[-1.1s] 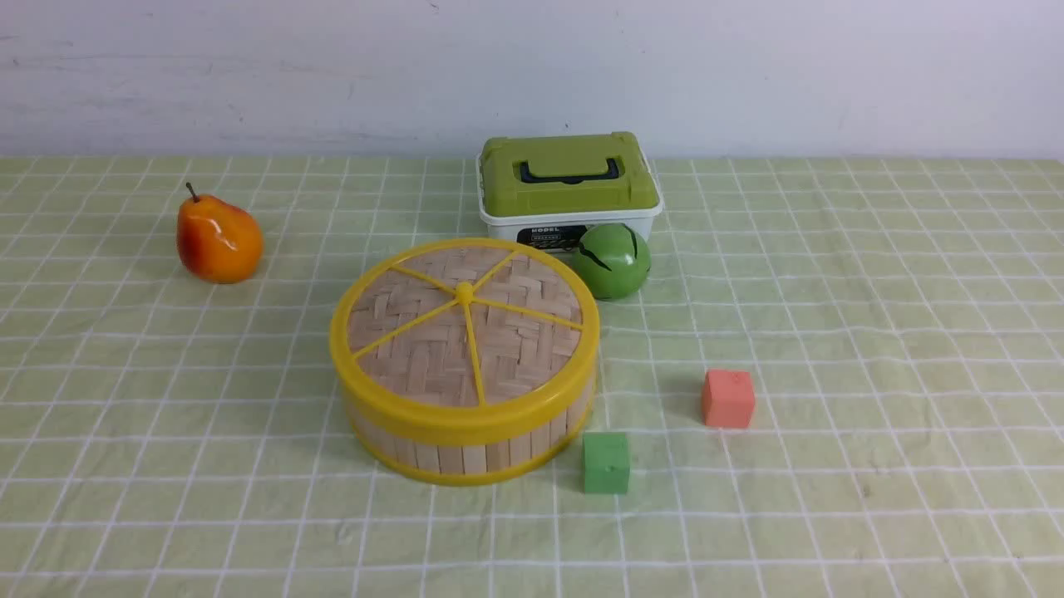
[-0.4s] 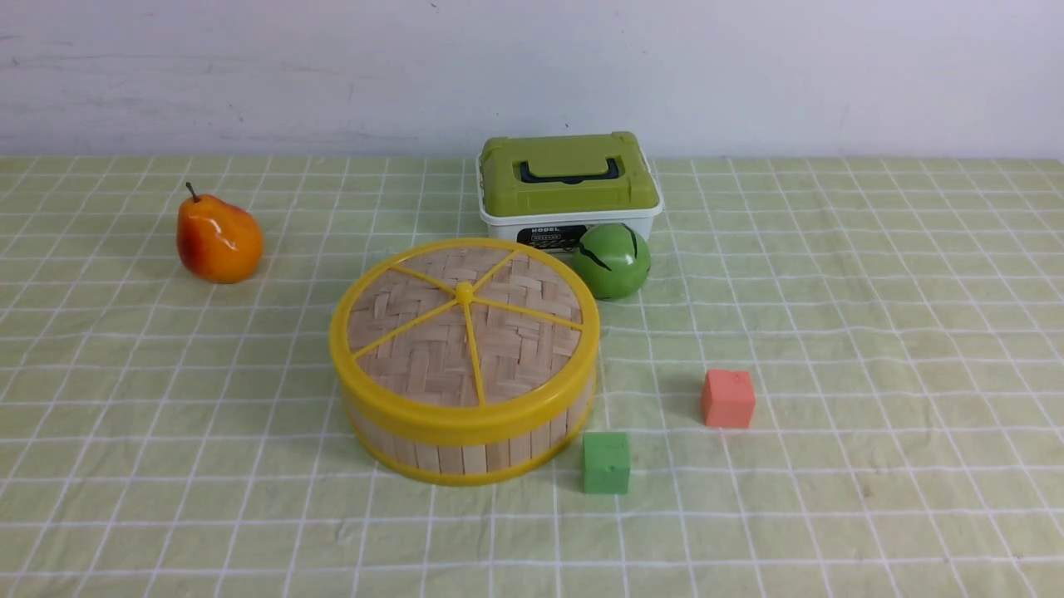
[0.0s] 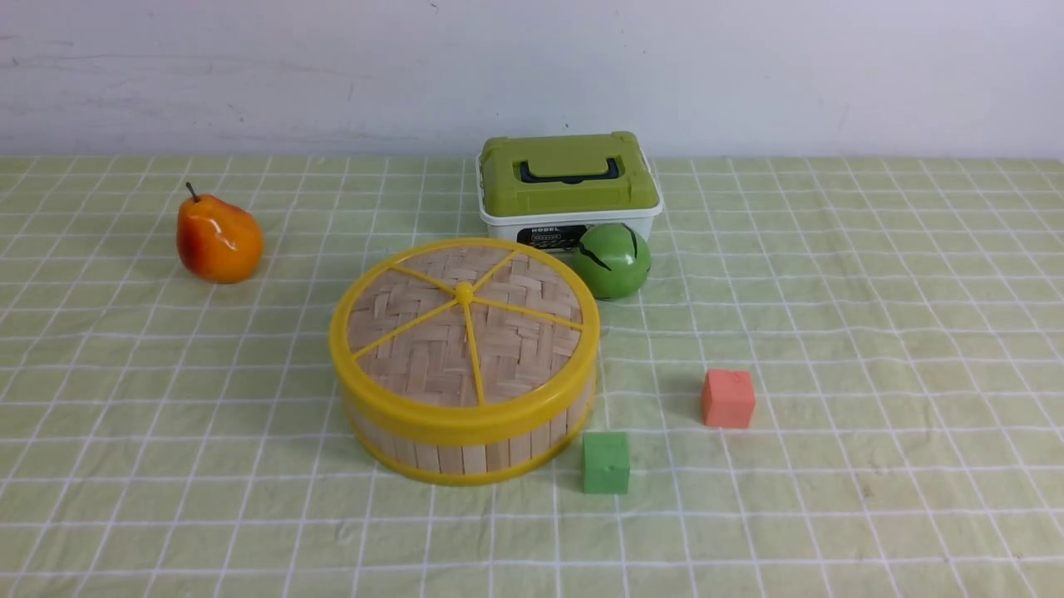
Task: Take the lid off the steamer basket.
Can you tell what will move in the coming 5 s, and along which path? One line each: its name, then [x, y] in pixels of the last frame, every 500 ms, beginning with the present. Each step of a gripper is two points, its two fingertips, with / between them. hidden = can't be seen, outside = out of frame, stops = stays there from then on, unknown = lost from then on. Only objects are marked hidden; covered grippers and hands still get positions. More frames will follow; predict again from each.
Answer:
woven bamboo steamer lid with yellow rim: [465, 336] [465, 336] [465, 336] [465, 336] [465, 336] [465, 336] [464, 333] [461, 328] [457, 323] [255, 183] [103, 352]
robot's left gripper: outside outside outside outside [134, 181]/[134, 181] [388, 219]/[388, 219] [431, 268]/[484, 275] [448, 295]/[475, 300] [448, 278]/[464, 280] [175, 36]/[198, 40] [94, 328]/[112, 326]

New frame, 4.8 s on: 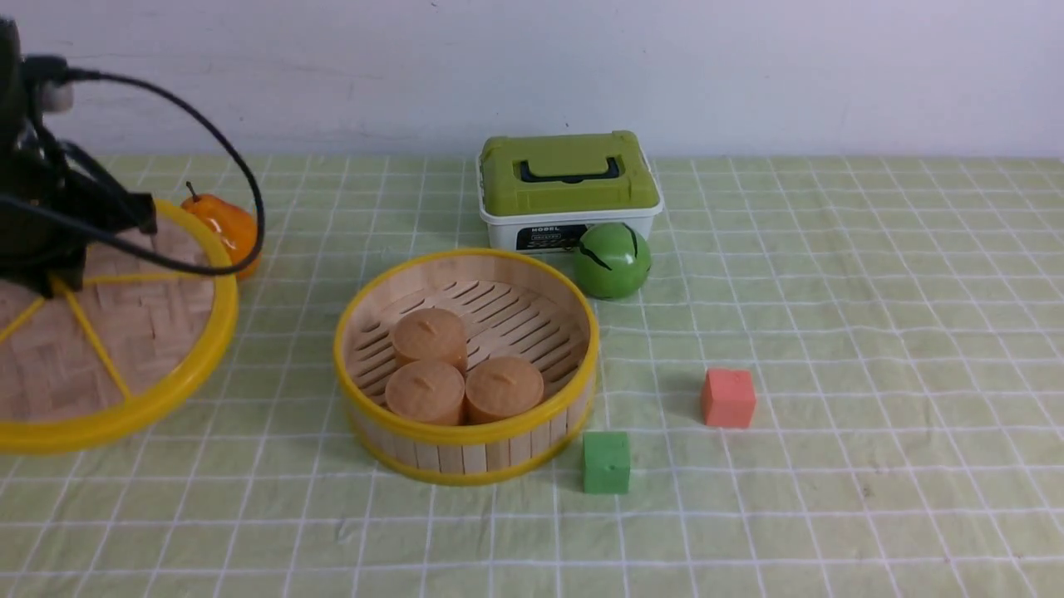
woven bamboo steamer lid with yellow rim: [77, 324] [156, 409] stops
robot's left gripper: [49, 273]/[70, 271] [124, 359]/[162, 352] [14, 23]/[23, 21] outside outside outside outside stops

